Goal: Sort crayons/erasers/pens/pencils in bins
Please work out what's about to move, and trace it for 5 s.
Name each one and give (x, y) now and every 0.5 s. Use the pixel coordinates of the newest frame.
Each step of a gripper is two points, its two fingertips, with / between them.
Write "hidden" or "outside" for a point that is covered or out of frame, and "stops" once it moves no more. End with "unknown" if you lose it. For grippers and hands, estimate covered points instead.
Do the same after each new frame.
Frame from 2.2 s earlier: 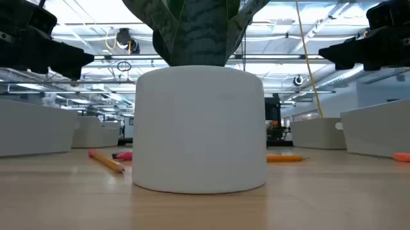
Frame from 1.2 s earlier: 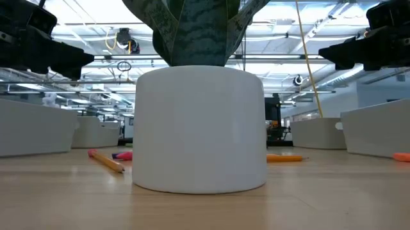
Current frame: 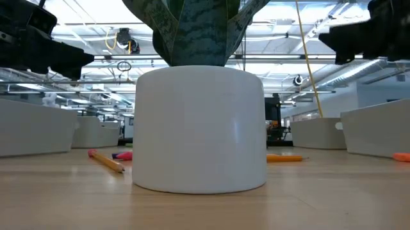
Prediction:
robot's right gripper: (328, 38)/(320, 44) outside/(321, 12) outside outside outside outside outside outside outside outside outside

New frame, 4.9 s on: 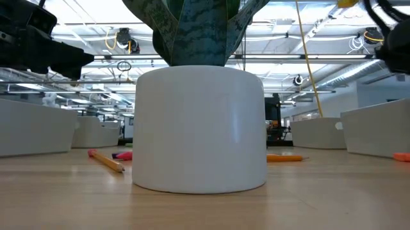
purple pen: hidden hidden hidden (404, 127) (392, 89) hidden hidden hidden hidden hidden hidden
robot's right gripper: outside outside outside outside (393, 76)/(395, 76) outside (366, 81)/(372, 81) outside outside outside outside

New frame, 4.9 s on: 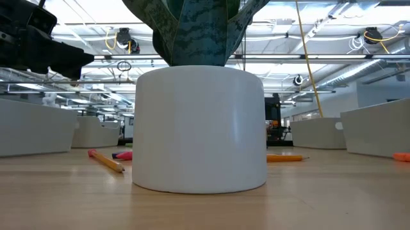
robot's right gripper: outside outside outside outside (377, 87)/(379, 87) outside (378, 109)/(386, 109) outside outside outside outside

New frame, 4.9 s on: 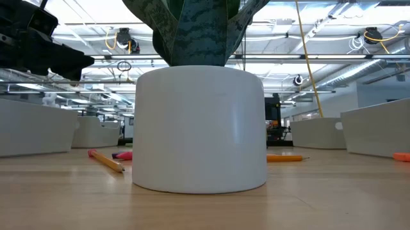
blue pen: hidden hidden hidden (385, 68) (386, 93) hidden hidden hidden hidden hidden hidden
robot's left gripper: (94, 61)/(85, 56) (94, 61)/(85, 56) (94, 61)/(85, 56) (94, 61)/(85, 56) (94, 61)/(85, 56) (94, 61)/(85, 56) (94, 61)/(85, 56) (95, 57)/(85, 53) (96, 44)/(86, 37) (96, 52)/(87, 44) (96, 54)/(87, 47)
robot's right gripper: outside outside outside (369, 68)/(371, 69) (406, 114)/(408, 113) (404, 117)/outside (292, 66)/(298, 71) (224, 65)/(227, 71) (195, 104)/(196, 106) (180, 140)/(176, 137) (174, 152)/(170, 148)

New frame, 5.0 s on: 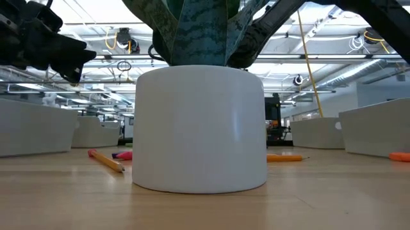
dark gray pen: hidden hidden hidden (250, 24) (349, 55) hidden hidden hidden hidden hidden hidden
robot's left gripper: (96, 54)/(87, 47) (97, 55)/(89, 48) (97, 55)/(89, 47) (99, 46)/(91, 38) (100, 27)/(93, 18) (101, 28)/(94, 19) (101, 30)/(94, 21) (101, 30)/(94, 21) (102, 31)/(95, 22) (103, 40)/(98, 32) (105, 38)/(100, 32)
robot's right gripper: (174, 152)/(170, 148) (170, 151)/(169, 151) (168, 127)/(168, 126) (217, 36)/(217, 36) (348, 54)/(348, 55) (392, 116)/(395, 115) (345, 89)/(350, 88) (226, 88)/(229, 90) (186, 110)/(187, 111) (184, 123)/(182, 123) (190, 140)/(189, 139)

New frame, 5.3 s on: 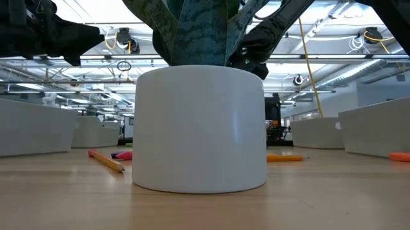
dark blue pen: (140, 155) hidden hidden hidden hidden (390, 96) hidden hidden hidden hidden hidden
robot's left gripper: (105, 37)/(100, 31) (105, 39)/(100, 33) (105, 41)/(100, 35) (105, 42)/(101, 36) (106, 43)/(102, 37) (106, 41)/(102, 36) (106, 37)/(102, 31) (107, 40)/(105, 35) (110, 53)/(110, 48) (111, 60)/(111, 55) (111, 70)/(111, 65)
robot's right gripper: (196, 143)/(194, 142) (198, 151)/(196, 150) (217, 162)/(216, 161) (215, 155)/(214, 154) (233, 91)/(233, 91) (361, 71)/(361, 71) (409, 130)/outside (316, 77)/(323, 76) (216, 105)/(223, 107) (197, 135)/(206, 133) (203, 126)/(210, 125)

